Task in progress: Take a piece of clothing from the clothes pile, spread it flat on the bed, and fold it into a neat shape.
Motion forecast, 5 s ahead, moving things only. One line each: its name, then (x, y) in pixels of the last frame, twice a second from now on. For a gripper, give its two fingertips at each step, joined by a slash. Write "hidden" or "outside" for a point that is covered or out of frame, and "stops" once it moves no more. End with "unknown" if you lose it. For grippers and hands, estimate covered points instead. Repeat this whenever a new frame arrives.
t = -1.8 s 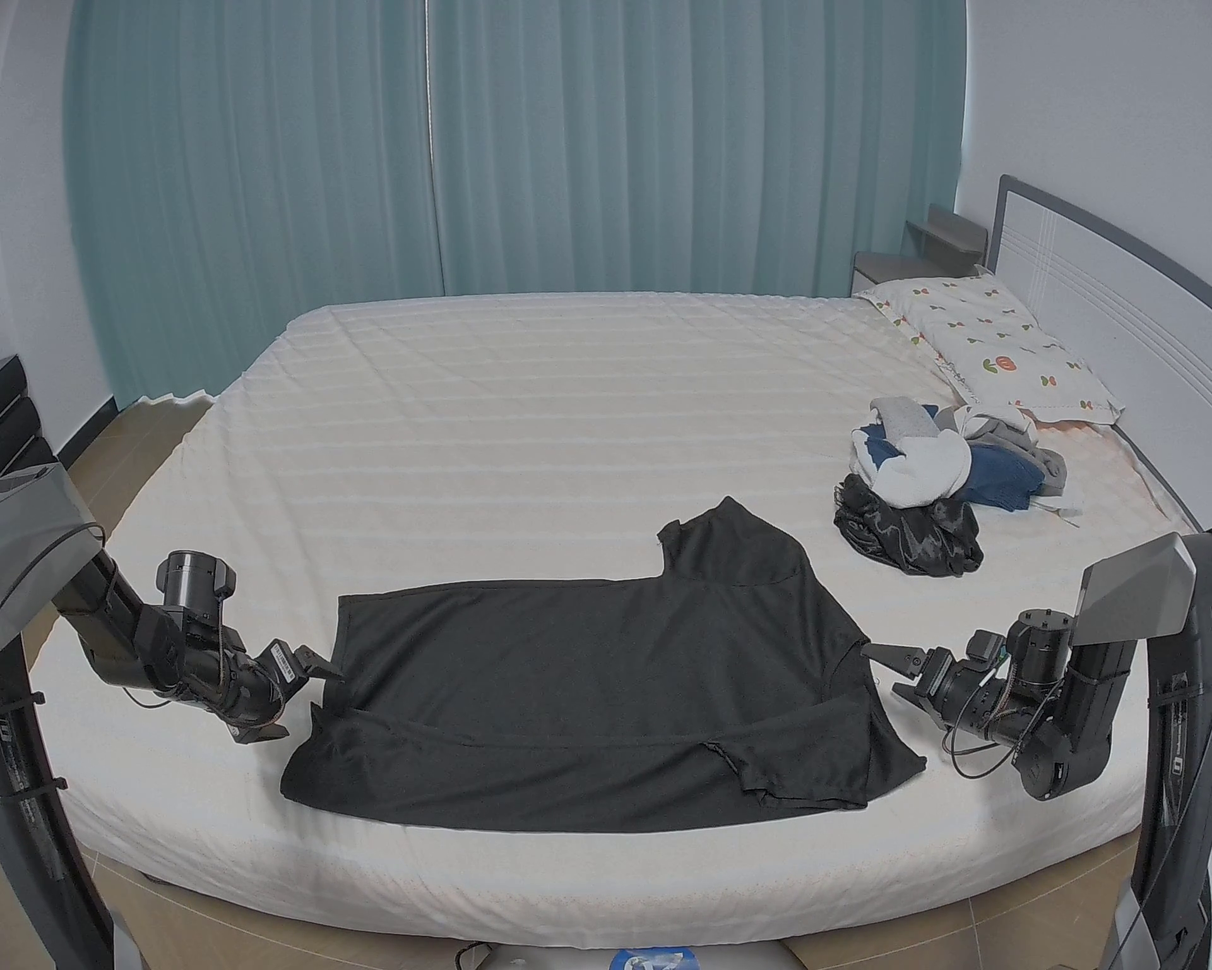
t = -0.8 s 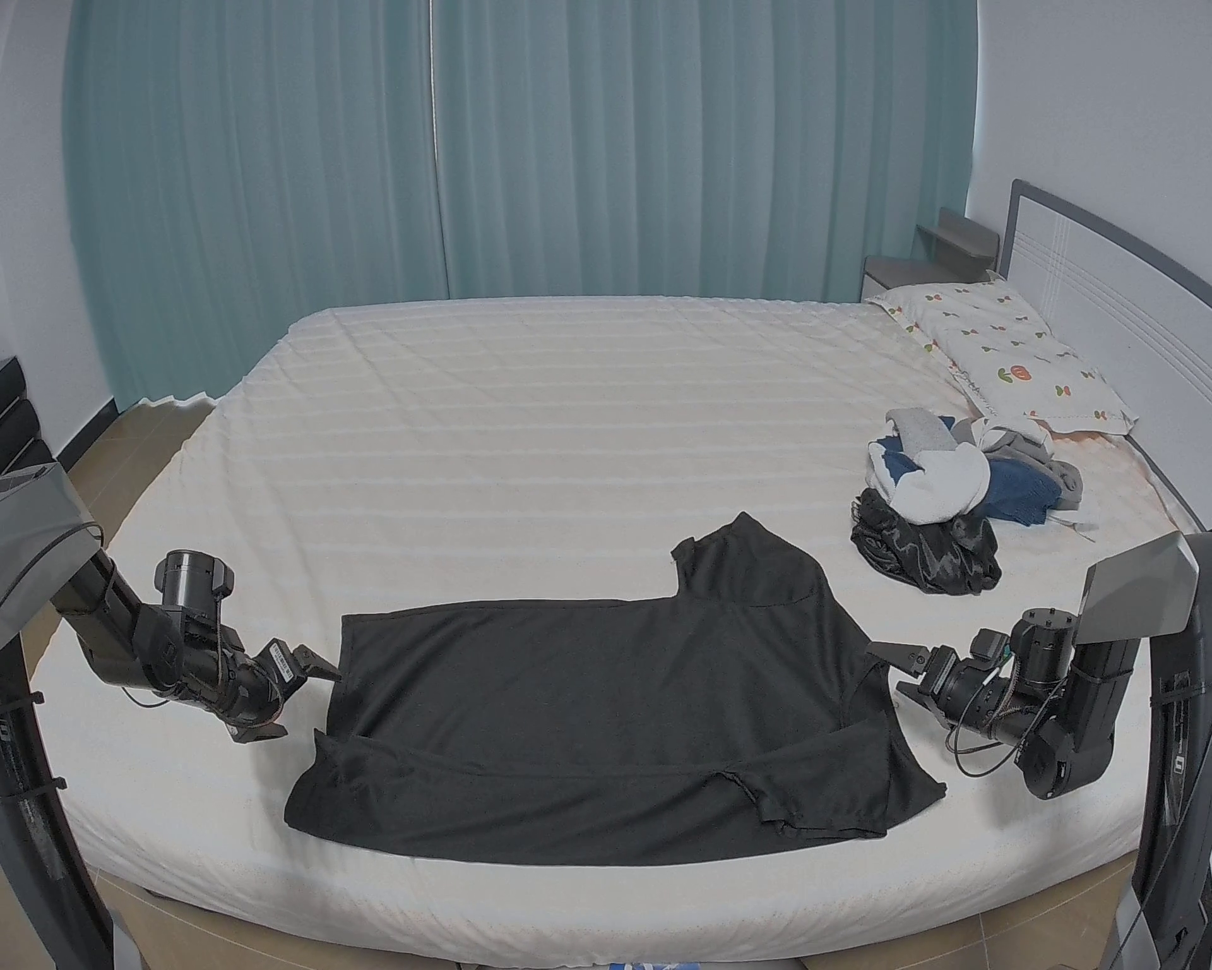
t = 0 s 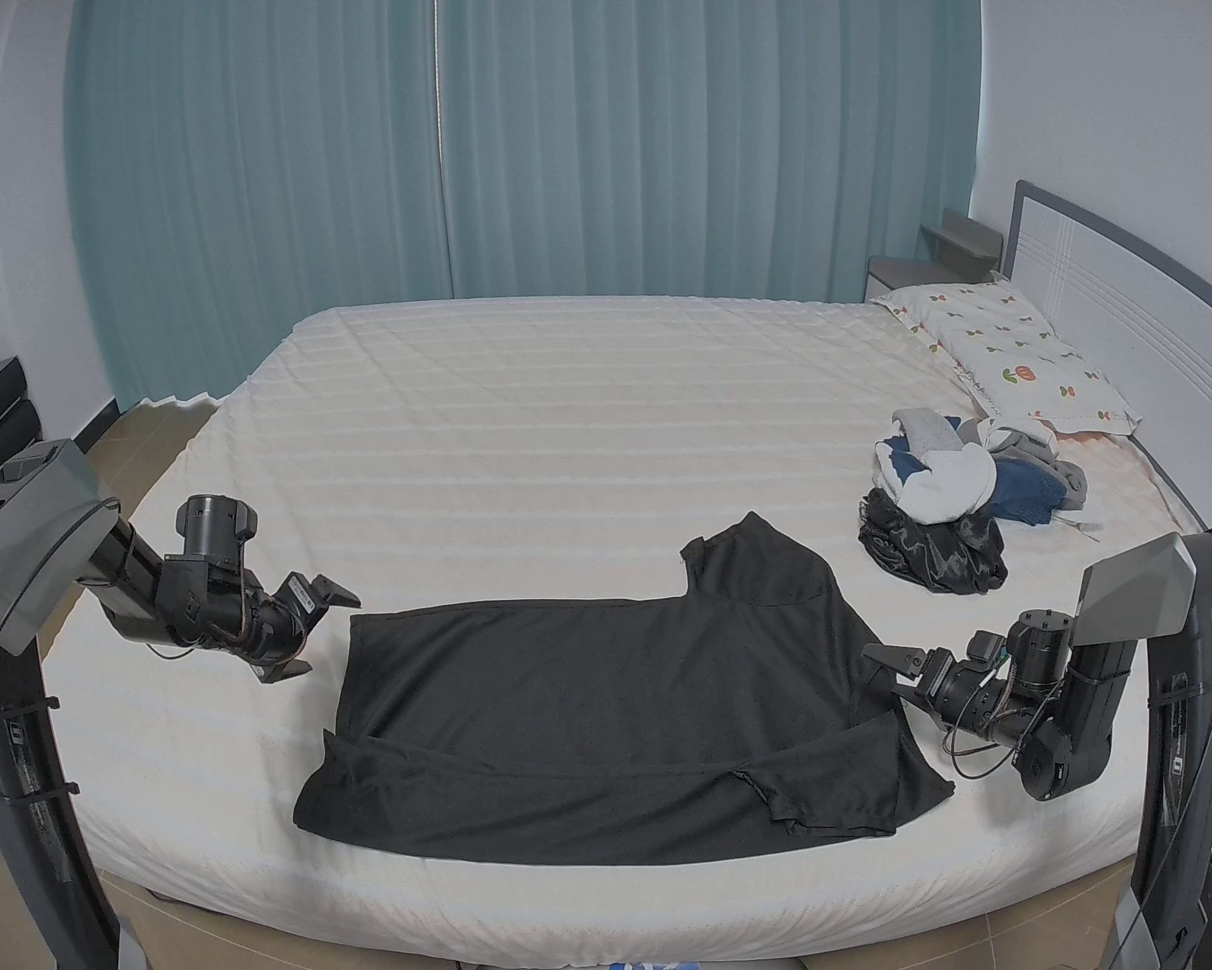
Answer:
black T-shirt: (642, 714) (642, 714) (642, 714) (642, 714) (639, 711) (624, 702) (617, 698) (617, 699) (618, 700) (621, 703) (617, 665)
robot's left gripper: (310, 665)/(357, 604) (338, 615)/(387, 566) (352, 622)/(400, 578) (367, 614)/(386, 597) (365, 590)/(368, 587) (349, 577)/(352, 574) (347, 575)/(350, 571) (348, 576)/(351, 573) (348, 580)/(357, 566) (314, 594)/(349, 533) (309, 699)/(346, 635)
robot's right gripper: (869, 643)/(897, 680) (866, 649)/(895, 685) (860, 654)/(890, 689) (861, 646)/(892, 682) (840, 613)/(880, 654) (802, 555)/(851, 585) (835, 587)/(888, 612) (865, 661)/(914, 678) (868, 689)/(916, 702) (887, 693)/(932, 715) (907, 712)/(950, 749)

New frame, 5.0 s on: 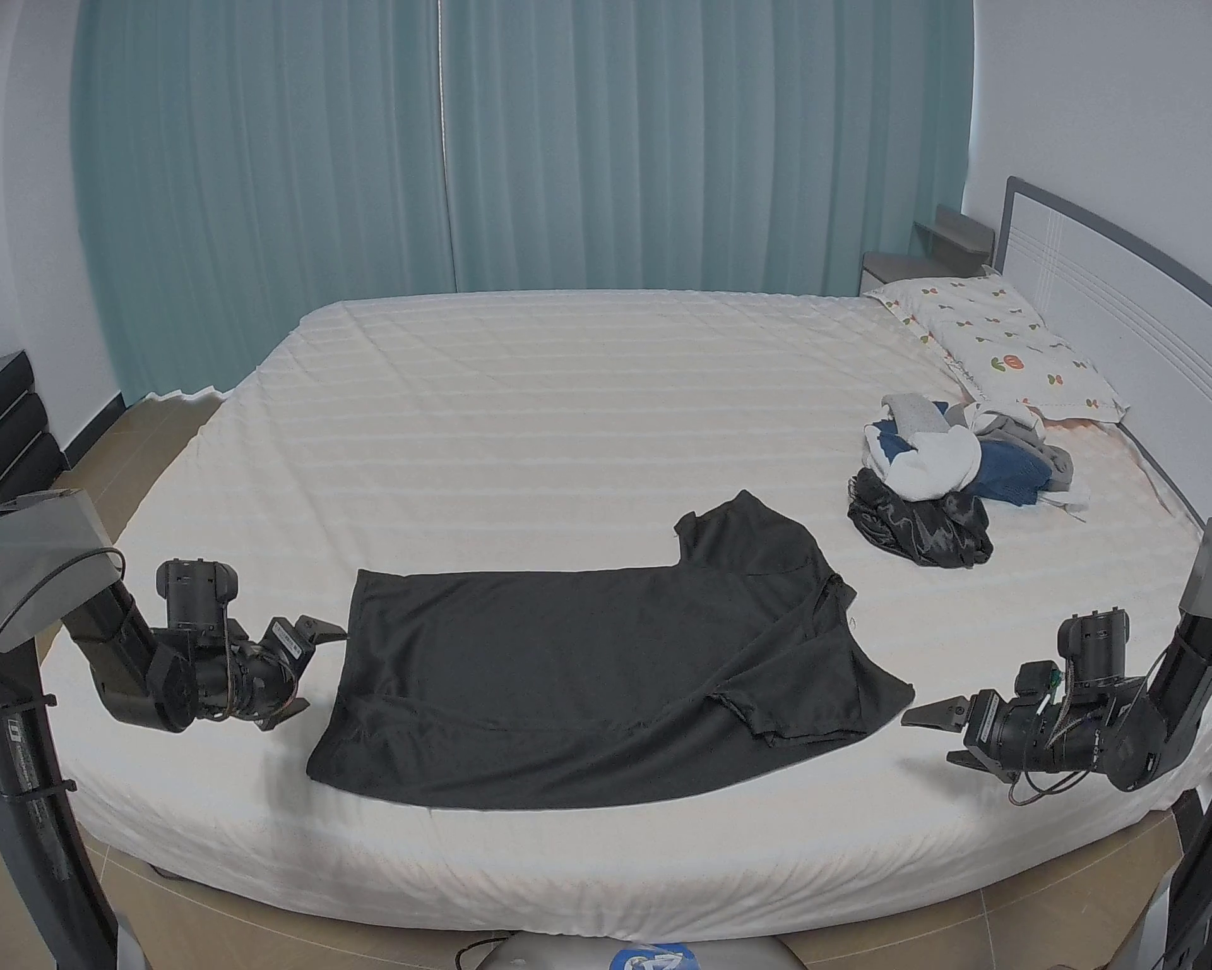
black T-shirt: (617, 665) (615, 638) (615, 638) (615, 638) (618, 641) (625, 646) (631, 651) stops
robot's left gripper: (309, 699)/(346, 635) (312, 752)/(360, 691) (325, 758)/(383, 707) (351, 731)/(354, 728) (348, 731)/(351, 728) (344, 724)/(347, 721) (330, 734)/(333, 731) (324, 750)/(338, 740) (272, 720)/(333, 669) (328, 675)/(389, 630) (346, 689)/(396, 658)
robot's right gripper: (907, 712)/(950, 749) (876, 693)/(921, 747) (849, 698)/(899, 748) (824, 673)/(876, 723) (821, 659)/(851, 691) (859, 696)/(862, 699) (882, 734)/(885, 737) (874, 748)/(896, 767) (900, 721)/(954, 765) (925, 661)/(969, 705) (869, 642)/(912, 671)

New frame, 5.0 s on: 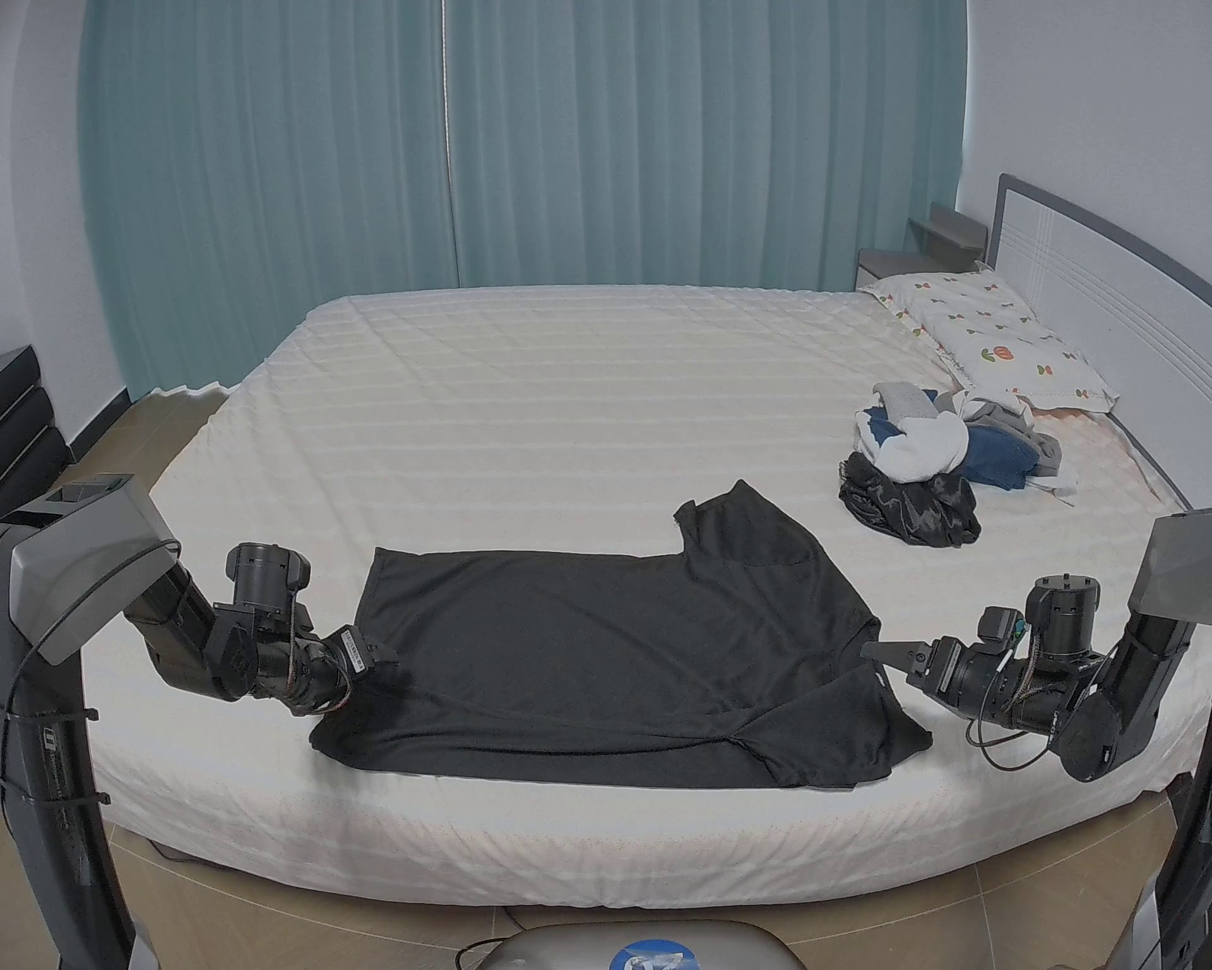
black T-shirt: (633, 657) (633, 657) (633, 657) (633, 657) (633, 656) (633, 654) (633, 654) (633, 661) (635, 693) (637, 712) (638, 720)
robot's left gripper: (346, 689)/(396, 658) (360, 684)/(364, 682) (347, 678)/(351, 675) (344, 677)/(348, 673) (343, 671)/(347, 668) (344, 657)/(347, 654) (335, 677)/(367, 643) (315, 683)/(362, 627) (310, 676)/(356, 619) (309, 641)/(355, 583) (339, 579)/(382, 527)
robot's right gripper: (869, 642)/(912, 671) (855, 655)/(899, 672) (851, 671)/(890, 686) (875, 676)/(877, 676) (890, 664)/(891, 665) (894, 662)/(895, 664) (880, 652)/(908, 673) (894, 616)/(920, 656) stops

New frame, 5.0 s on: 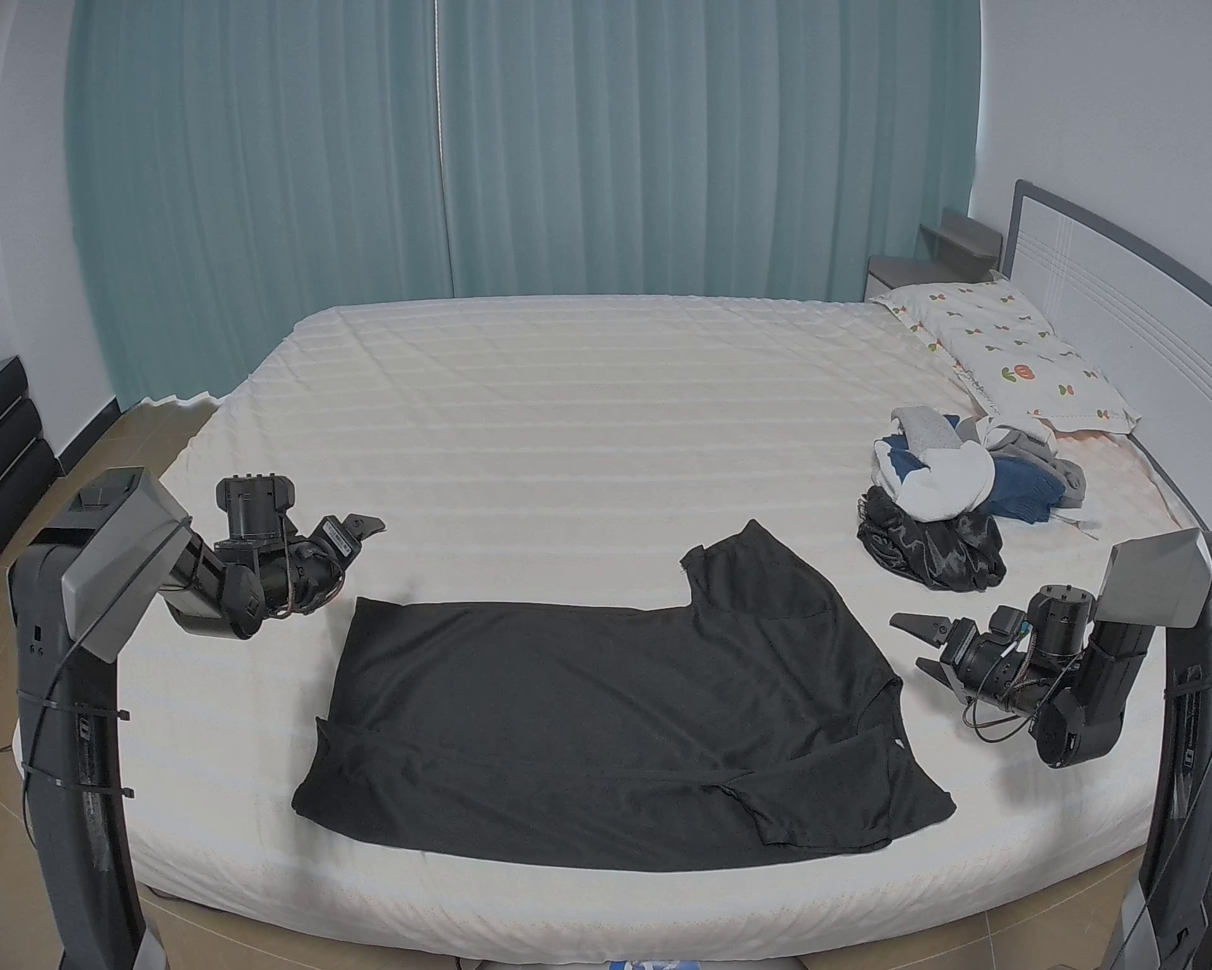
black T-shirt: (638, 720) (638, 720) (638, 720) (636, 718) (636, 718) (635, 716) (632, 711) (632, 710) (628, 718) (624, 732) (626, 750)
robot's left gripper: (339, 579)/(382, 527) (355, 613)/(401, 569) (372, 605)/(379, 599) (368, 600)/(371, 597) (368, 604)/(370, 601) (366, 604)/(368, 602) (358, 589)/(361, 586) (354, 582)/(356, 579) (351, 588)/(353, 585) (337, 606)/(339, 604) (330, 639)/(333, 638)
robot's right gripper: (898, 613)/(922, 654) (893, 617)/(918, 658) (889, 604)/(915, 644) (851, 573)/(886, 611) (806, 546)/(856, 573) (814, 569)/(826, 575) (839, 553)/(841, 554) (860, 538)/(862, 540) (869, 564)/(871, 566) (882, 594)/(884, 595) (891, 645)/(893, 647)

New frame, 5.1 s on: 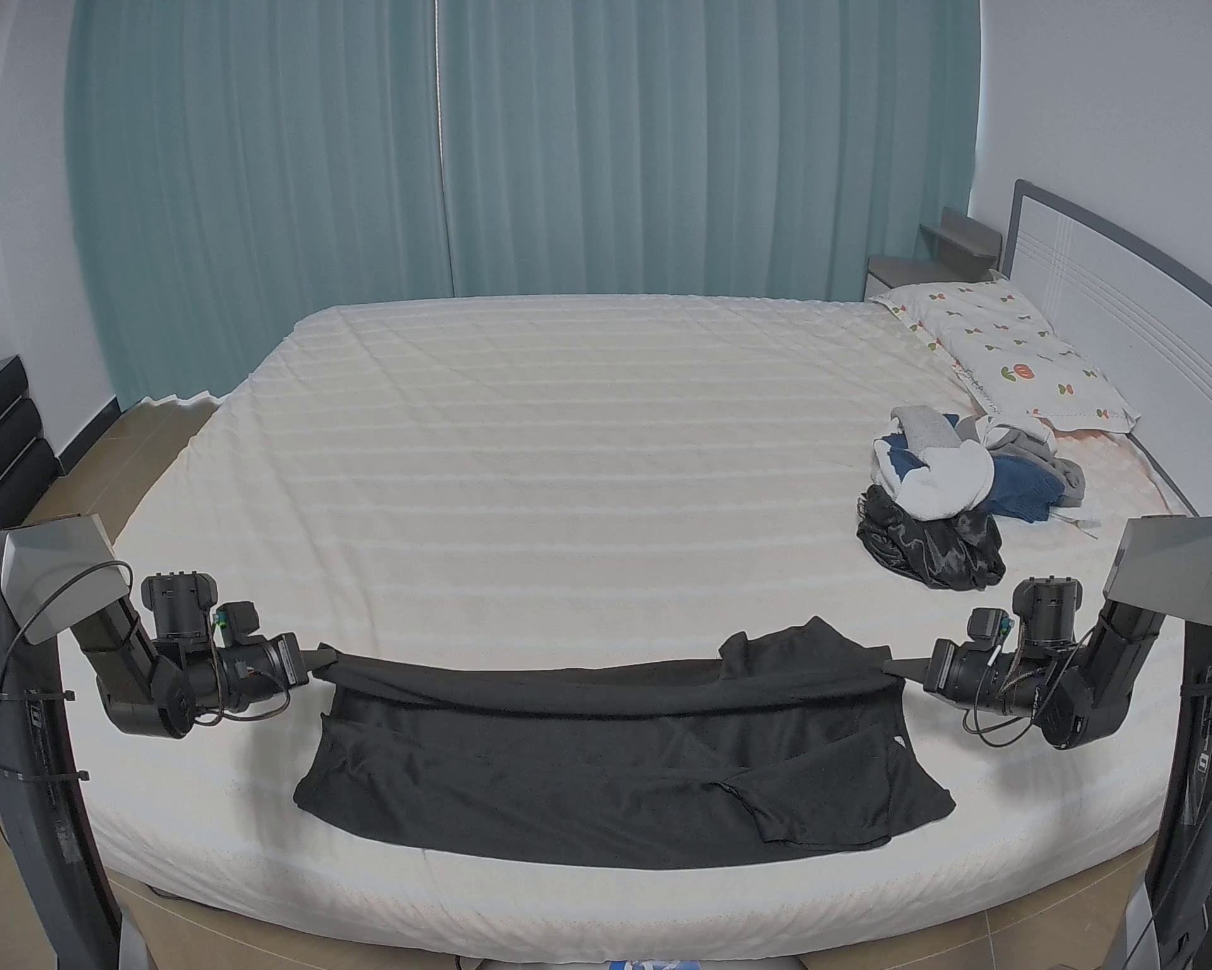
black T-shirt: (627, 754) (625, 762) (625, 762) (625, 762) (625, 762) (625, 762) (625, 762) (623, 757) (624, 749) (630, 742) (630, 730)
robot's left gripper: (331, 655)/(334, 653) (332, 702)/(335, 702) (309, 725)/(358, 720) (288, 709)/(334, 675) (328, 679)/(375, 626) (328, 688)/(378, 641) (344, 672)/(347, 670) (337, 661)/(339, 659) (332, 657)/(335, 655) (334, 653)/(336, 649) (309, 680)/(354, 627)
robot's right gripper: (891, 658)/(893, 659) (895, 704)/(897, 704) (881, 702)/(912, 714) (906, 638)/(939, 671) (886, 601)/(914, 648) (878, 616)/(906, 663) (870, 628)/(898, 669) (889, 636)/(890, 639) (907, 621)/(909, 624) (908, 618)/(910, 621) (900, 595)/(930, 642)

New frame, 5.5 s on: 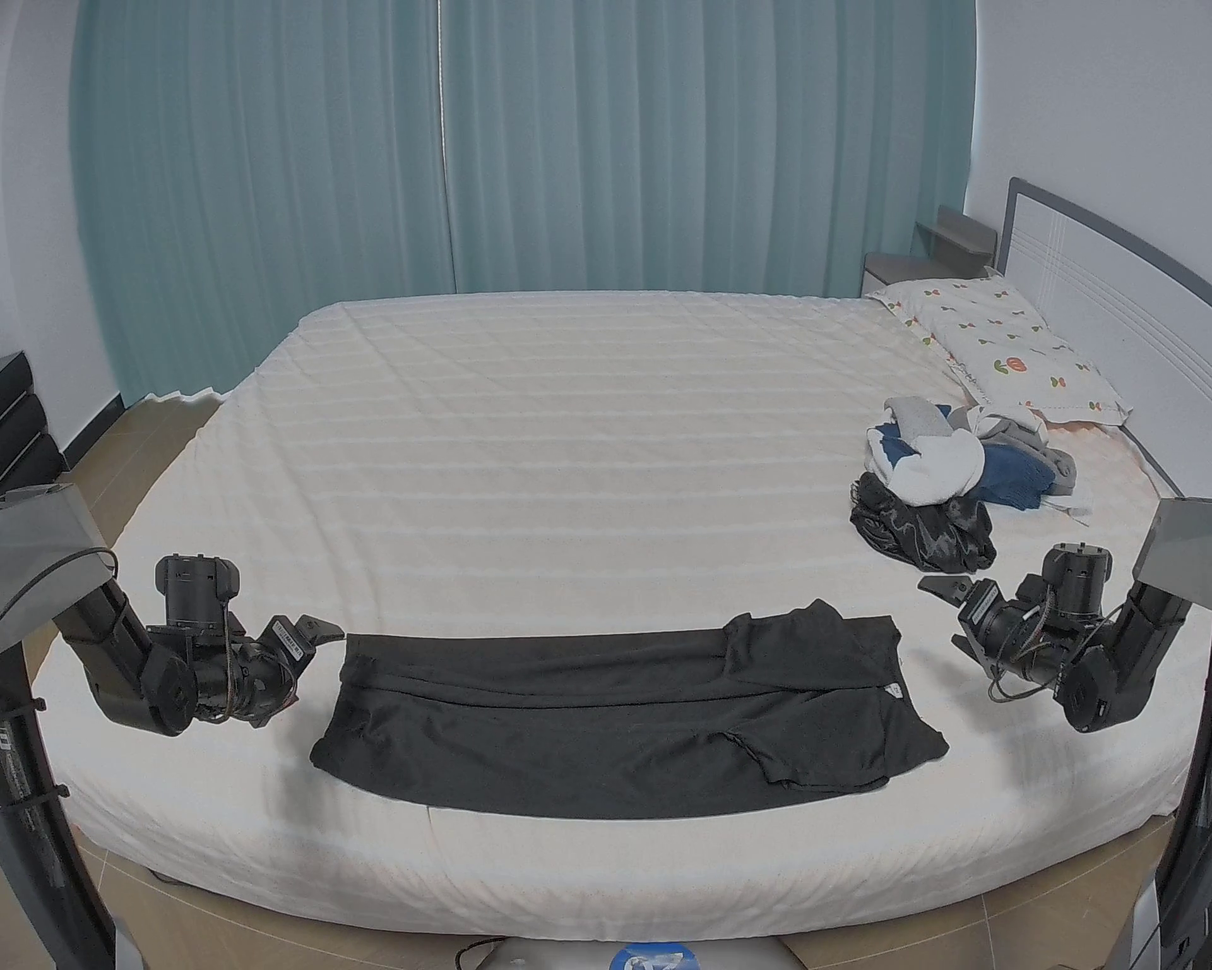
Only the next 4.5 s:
robot's left gripper: (298, 693)/(343, 633) (316, 757)/(363, 693) (325, 762)/(376, 705) (351, 747)/(354, 744) (348, 745)/(351, 743) (335, 744)/(338, 741) (323, 756)/(326, 754) (317, 781)/(321, 778) (286, 799)/(344, 763) (279, 739)/(339, 691)
robot's right gripper: (927, 577)/(957, 630) (919, 646)/(943, 714) (906, 675)/(935, 739) (880, 701)/(919, 757) (864, 708)/(893, 743) (884, 733)/(886, 736) (896, 749)/(898, 752) (902, 775)/(905, 777) (881, 765)/(932, 801) (933, 728)/(983, 763)

